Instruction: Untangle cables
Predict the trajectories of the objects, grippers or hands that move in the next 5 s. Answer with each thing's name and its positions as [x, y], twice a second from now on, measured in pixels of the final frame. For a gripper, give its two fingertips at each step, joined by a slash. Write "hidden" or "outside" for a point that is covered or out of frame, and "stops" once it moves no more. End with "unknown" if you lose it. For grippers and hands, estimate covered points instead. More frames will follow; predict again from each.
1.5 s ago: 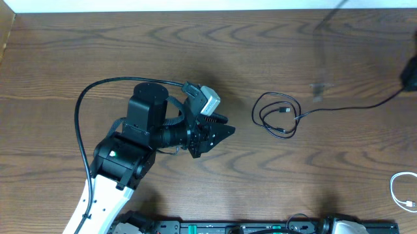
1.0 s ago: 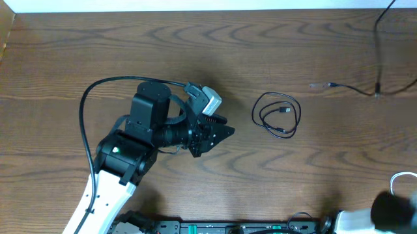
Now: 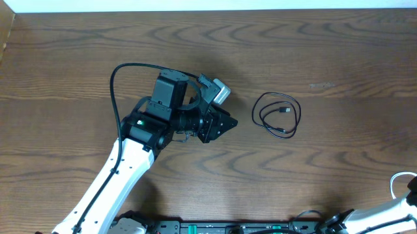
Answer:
robot's left gripper: [231, 116]/[237, 123] [234, 119]/[240, 125] [234, 119]/[240, 125] [234, 118]/[240, 125] [234, 118]/[240, 125] [234, 118]/[240, 125] [234, 118]/[240, 125] [228, 119]/[237, 127] [213, 115]/[224, 121] [180, 117]/[195, 118] [169, 114]/[189, 113]
robot's right gripper: outside outside outside outside outside outside outside outside outside [346, 50]/[378, 55] [320, 77]/[353, 85]

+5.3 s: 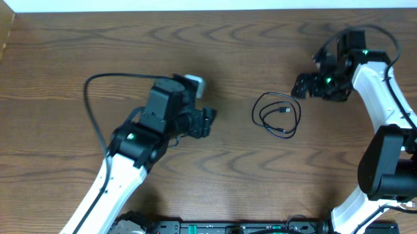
coiled black USB cable: [278, 116] [278, 116] [278, 116] [276, 115] [274, 114] [273, 114] [267, 116] [267, 118] [272, 122] [274, 130] [268, 133]
robot's left gripper: [197, 105]/[218, 113] [234, 108]/[248, 117] [237, 108]/[250, 117] [230, 104]/[245, 113] [228, 109]/[243, 117] [227, 111]/[242, 119] [225, 116]/[240, 124] [237, 112]/[252, 121] [247, 100]/[261, 116] [252, 98]/[261, 123] [257, 102]/[260, 129]
robot's right gripper: [293, 95]/[320, 98] [290, 106]/[316, 113] [280, 118]/[306, 124] [264, 122]/[290, 126] [273, 124]/[301, 129] [291, 126]/[292, 127] [288, 125]/[288, 125] [288, 107]/[288, 107] [279, 112]/[279, 112] [287, 120]/[287, 120] [281, 123]/[281, 123]

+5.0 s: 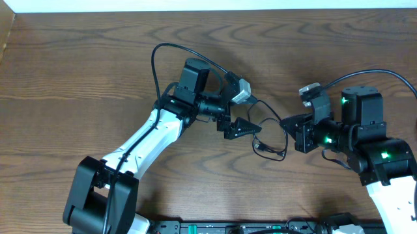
coiled black USB cable: [268, 133] [268, 136] [268, 137] [268, 136] [268, 136] [268, 137] [268, 139] [264, 136] [255, 128] [245, 120] [234, 111]
robot's left gripper: [257, 102]/[260, 129] [252, 96]/[259, 122] [262, 112]/[266, 127] [249, 102]/[252, 108] [251, 99]/[257, 115] [253, 101]/[256, 110] [267, 114]/[268, 115] [265, 112]/[266, 112] [246, 81]/[246, 82] [240, 78]/[240, 79] [240, 80]/[240, 81]
robot's right gripper: [281, 123]/[281, 123] [278, 126]/[278, 126] [277, 125]/[277, 125] [282, 123]/[282, 123] [282, 123]/[282, 123] [280, 125]/[280, 125] [279, 126]/[279, 126] [290, 125]/[290, 125] [273, 130]/[301, 121] [260, 120]/[279, 105] [255, 104]/[265, 93]

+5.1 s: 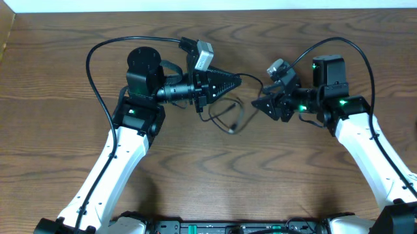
coiled black USB cable: [231, 109] [230, 109] [238, 117] [278, 109] [304, 65] [327, 50] [340, 40] hidden [405, 52] hidden [396, 49]
robot's left gripper: [240, 80]/[240, 81] [240, 81]/[241, 82] [237, 80]/[238, 82] [228, 95]/[235, 109] [223, 99]/[232, 112] [223, 99]/[232, 113] [223, 99]/[232, 113] [232, 104]/[240, 120] [236, 107]/[243, 124] stops
robot's right gripper: [253, 102]/[261, 92] [241, 104]/[247, 91] [258, 103]/[258, 103] [284, 100]/[284, 100] [332, 52]/[332, 52] [355, 18]/[355, 18] outside outside outside outside outside

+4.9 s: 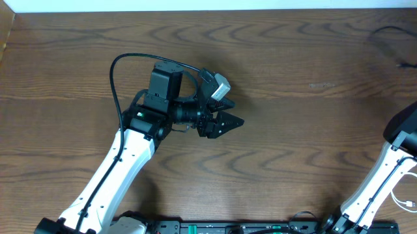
coiled black USB cable: [397, 49] [391, 49] [390, 50] [401, 50] [409, 49] hidden [409, 43] [409, 43] hidden hidden hidden
robot's left gripper: [235, 106]/[243, 122] [237, 106]/[245, 123] [239, 108]/[247, 125] [239, 108]/[247, 125] [239, 109]/[247, 126] [239, 109]/[246, 126] [239, 109]/[247, 126] [234, 109]/[243, 125] [212, 96]/[227, 109] [172, 79]/[195, 89] [149, 78]/[178, 86]
robot's right gripper: outside [400, 36]/outside [358, 48]/[384, 51] [334, 46]/[358, 45] [333, 46]/[360, 43] [359, 50]/[387, 52] [388, 59]/outside [378, 63]/[406, 73] [390, 54]/outside [357, 39]/[392, 47] [365, 39]/[405, 47]

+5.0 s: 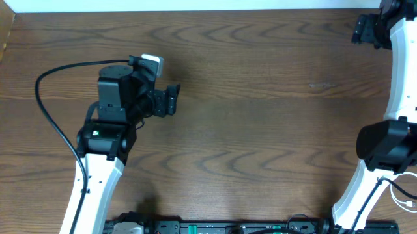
robot's left gripper: [149, 78]/[178, 86] [123, 86]/[154, 90] [118, 99]/[150, 103] [123, 121]/[154, 128] [131, 142]/[160, 150] [130, 142]/[165, 151] [130, 143]/[166, 152] [130, 143]/[166, 152] [129, 144]/[165, 154] [124, 163]/[163, 174] [125, 152]/[162, 161]
robot's right gripper: [365, 39]/[405, 47] [368, 51]/[408, 60] [363, 73]/[405, 85] [336, 110]/[377, 117] [316, 132]/[355, 136] [320, 131]/[360, 136] [320, 135]/[360, 139] [320, 145]/[359, 149] stops

